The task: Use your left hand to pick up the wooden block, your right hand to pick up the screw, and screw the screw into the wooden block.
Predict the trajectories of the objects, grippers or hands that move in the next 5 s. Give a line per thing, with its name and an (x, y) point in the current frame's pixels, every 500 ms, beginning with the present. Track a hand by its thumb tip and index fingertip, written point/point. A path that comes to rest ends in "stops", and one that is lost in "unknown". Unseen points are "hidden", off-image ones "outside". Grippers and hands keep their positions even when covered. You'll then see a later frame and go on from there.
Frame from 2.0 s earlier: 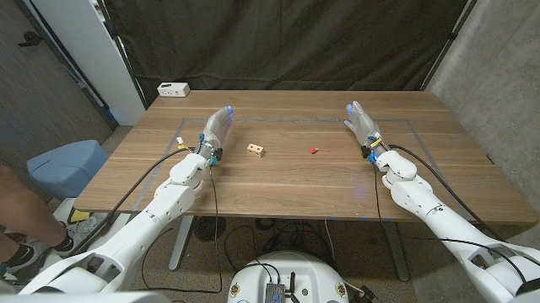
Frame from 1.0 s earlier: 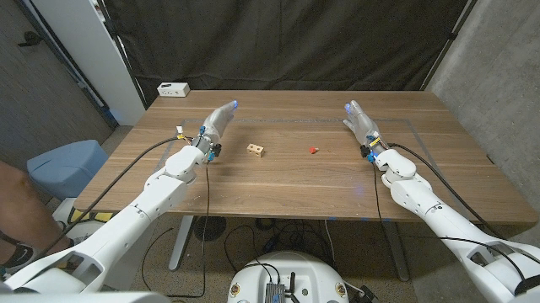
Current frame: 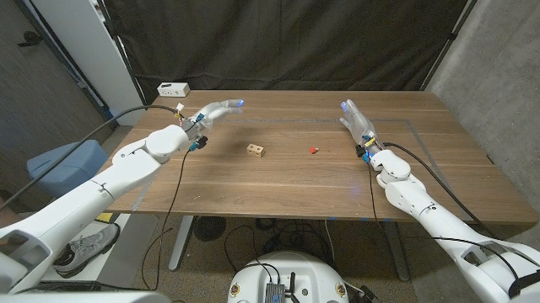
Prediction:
left hand: (240, 111)/(241, 102) (240, 117)/(247, 106) (245, 127)/(253, 114) (247, 136)/(256, 119) (248, 140)/(258, 122) (249, 145)/(261, 126) (251, 149)/(263, 131) (251, 153)/(266, 136) (252, 157)/(267, 141) stops
right hand: (340, 120)/(343, 104) (341, 121)/(344, 106) (344, 122)/(347, 108) (345, 124)/(348, 109) (347, 125)/(349, 110) (348, 126)/(350, 112) stops

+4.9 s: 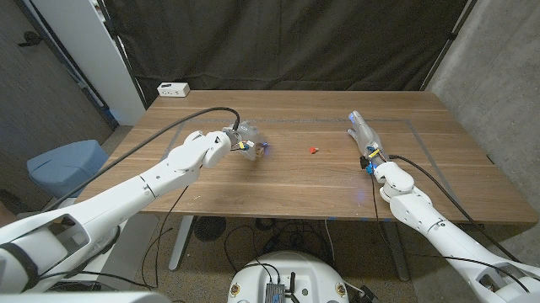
wooden block with holes: (256, 151) (256, 151) (256, 151) (256, 151) (256, 151) (256, 151) (256, 151) (256, 150) (258, 145) (260, 138) (263, 132)
left hand: (253, 159)/(266, 145) (254, 159)/(266, 145) (255, 159)/(266, 146) (254, 158)/(265, 147) (254, 158)/(264, 148) (254, 158)/(263, 149) (254, 158)/(262, 149) (254, 157)/(262, 147) (256, 152)/(263, 142) (258, 145)/(265, 135) (261, 139)/(267, 129)
right hand: (348, 130)/(351, 116) (348, 131)/(351, 116) (348, 132)/(351, 117) (348, 133)/(350, 118) (347, 133)/(350, 119) (347, 134)/(349, 120) (347, 134)/(348, 119) (346, 132)/(346, 117) (345, 130)/(342, 116) (344, 128)/(337, 116) (340, 125)/(334, 115)

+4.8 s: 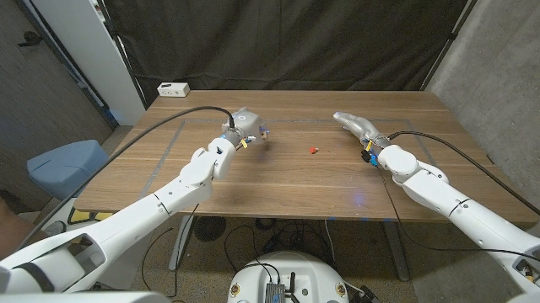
wooden block with holes: (262, 134) (265, 129) (269, 124) (272, 120) (274, 116) (275, 115) (275, 116) (273, 117) stops
left hand: (259, 141)/(266, 130) (264, 136)/(269, 126) (268, 131)/(273, 120) (273, 127)/(276, 116) (277, 123)/(278, 112) (279, 120)/(278, 109) (279, 119)/(277, 107) (276, 120)/(274, 109) stops
right hand: (343, 127)/(334, 115) (334, 123)/(333, 114) (327, 121)/(331, 113) (327, 125)/(330, 114) (327, 129)/(329, 117) (327, 133)/(328, 120) (326, 138)/(327, 123) (325, 142)/(323, 126) (324, 145)/(320, 129) (322, 147)/(317, 130) (321, 149)/(314, 132)

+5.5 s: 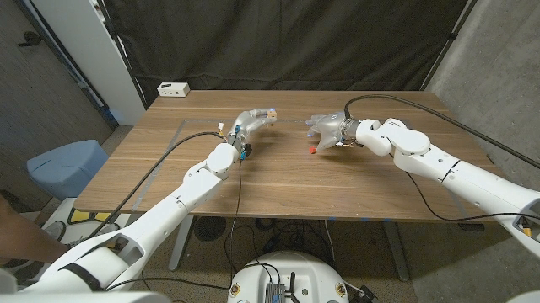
right hand: (317, 151)/(309, 135) (316, 153)/(307, 137) (315, 156)/(306, 140) (315, 155)/(306, 140) (315, 155)/(306, 141) (315, 155)/(306, 141) (315, 155)/(307, 142) (315, 155)/(307, 144) stops

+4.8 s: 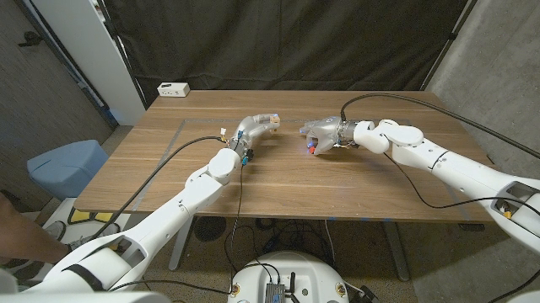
wooden block with holes: (274, 123) (275, 123) (275, 123) (276, 124) (277, 124) (278, 125) (279, 124) (282, 122) (285, 121) (288, 119) (291, 118)
red-headed screw: (314, 150) (314, 150) (314, 150) (314, 150) (314, 150) (314, 148) (314, 144) (315, 139) (318, 134) (321, 127) (325, 120)
left hand: (278, 125)/(277, 115) (279, 125)/(277, 115) (279, 126)/(277, 115) (280, 126)/(278, 116) (281, 126)/(278, 116) (282, 127)/(279, 117) (283, 126)/(281, 117) (286, 125)/(284, 115) (290, 124)/(287, 113) (292, 122)/(290, 111) (295, 121)/(293, 110)
right hand: (315, 154)/(310, 146) (315, 154)/(310, 146) (315, 154)/(310, 146) (315, 154)/(310, 146) (315, 154)/(310, 146) (314, 152)/(310, 145) (314, 149)/(311, 141) (315, 144)/(313, 135) (317, 139)/(317, 130) (320, 132)/(321, 123) (322, 125)/(325, 116)

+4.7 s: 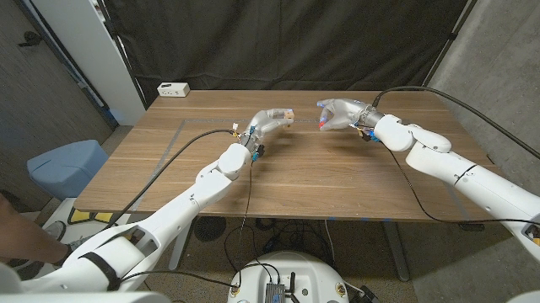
wooden block with holes: (289, 118) (292, 117) (296, 117) (300, 116) (304, 116) (310, 116) (313, 117) (317, 118) stops
red-headed screw: (323, 124) (326, 117) (328, 110) (330, 104) (331, 100) stops
left hand: (293, 121)/(291, 110) (296, 121)/(294, 110) (300, 120)/(298, 109) (304, 119)/(302, 108) (308, 119)/(306, 108) (314, 119)/(312, 109) (317, 120)/(316, 109) (321, 121)/(319, 110) stops
right hand: (321, 129)/(322, 120) (323, 122)/(326, 113) (325, 115)/(329, 106) (326, 109)/(331, 101) (328, 104)/(333, 96) (328, 100)/(335, 93) (329, 98)/(336, 92) (328, 99)/(335, 93) stops

